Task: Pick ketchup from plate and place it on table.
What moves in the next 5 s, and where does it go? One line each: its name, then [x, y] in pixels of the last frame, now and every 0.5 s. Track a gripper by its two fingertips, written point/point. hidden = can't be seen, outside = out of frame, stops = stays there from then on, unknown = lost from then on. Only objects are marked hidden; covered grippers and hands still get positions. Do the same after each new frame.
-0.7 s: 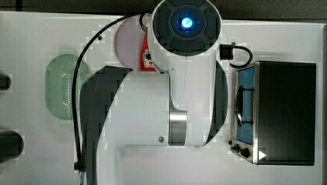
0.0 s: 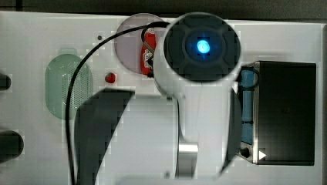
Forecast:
gripper: [186, 97]/[160, 72] [172, 81]/[149, 66] [167, 69]/[145, 64] [167, 57]/[145, 55] [164, 49]/[143, 48] [158, 50]/[144, 50] [161, 50]/[147, 50] [163, 50]/[147, 48] [179, 44]/[159, 41] [192, 85]/[173, 82] [184, 104]/[169, 101]

